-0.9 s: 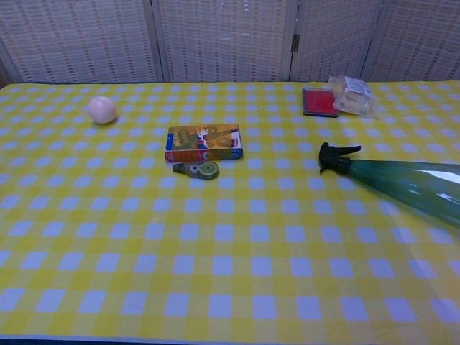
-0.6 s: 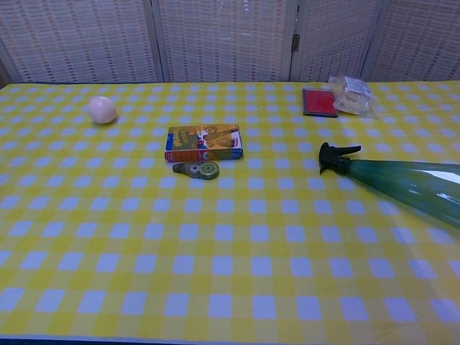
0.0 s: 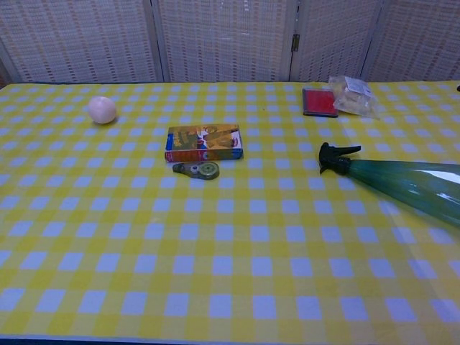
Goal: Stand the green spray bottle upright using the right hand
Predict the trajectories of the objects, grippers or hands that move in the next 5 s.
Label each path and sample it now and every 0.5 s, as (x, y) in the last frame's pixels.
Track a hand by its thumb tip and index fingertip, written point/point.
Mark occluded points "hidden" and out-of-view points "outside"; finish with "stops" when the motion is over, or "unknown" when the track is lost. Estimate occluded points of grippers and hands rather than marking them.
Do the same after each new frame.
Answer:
green spray bottle: (413, 183) (413, 183) (413, 183) (414, 190) (394, 124) (396, 108) (393, 131) (413, 138) (437, 140) (454, 156) (457, 160)
right robot hand: (459, 138)/(457, 88) (407, 164)/(385, 121) (385, 188)/(364, 148) (379, 187)/(365, 162) (355, 108)/(346, 73) (378, 96)/(376, 48) (379, 123)/(375, 73) (405, 138)/(401, 83) (443, 140)/(439, 85) outside outside

